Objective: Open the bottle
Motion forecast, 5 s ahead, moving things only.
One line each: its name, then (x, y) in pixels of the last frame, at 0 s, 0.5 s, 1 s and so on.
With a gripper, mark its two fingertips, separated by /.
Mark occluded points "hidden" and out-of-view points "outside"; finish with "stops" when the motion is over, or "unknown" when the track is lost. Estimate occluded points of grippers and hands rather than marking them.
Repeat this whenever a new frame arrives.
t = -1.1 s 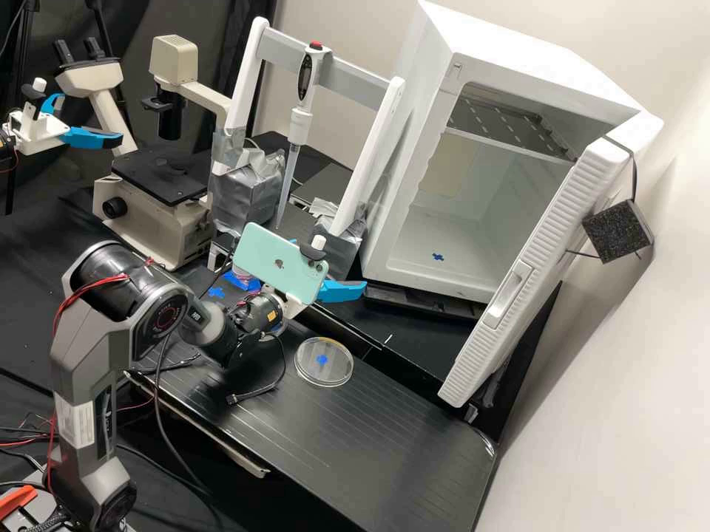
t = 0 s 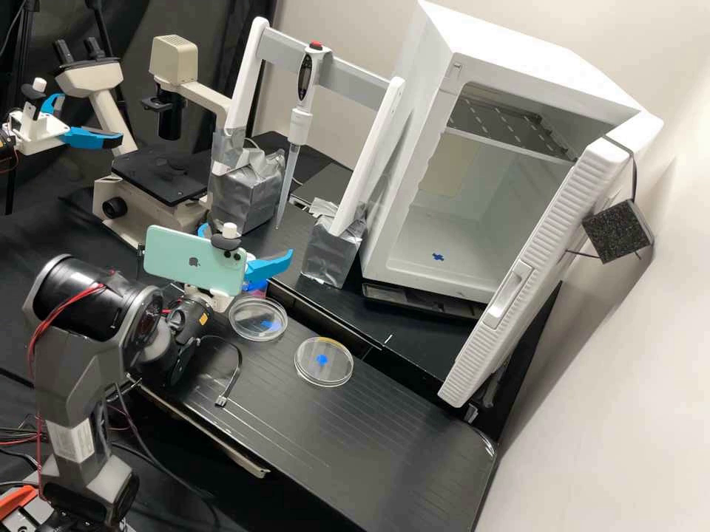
blue bottle cap: (245, 260) (245, 260) (245, 260) (245, 260) (245, 260) (245, 260) (245, 260) (245, 257) (242, 252) (228, 266) (214, 282)
robot's right gripper: (294, 253)/(207, 224) (266, 250)/(246, 242) (266, 250)/(246, 243) (266, 251)/(246, 244) (267, 249)/(247, 242) (262, 249)/(242, 242) (263, 250)/(242, 243) (263, 245)/(243, 238) (265, 235)/(244, 228) (225, 261)/(202, 256) (264, 287)/(173, 261)

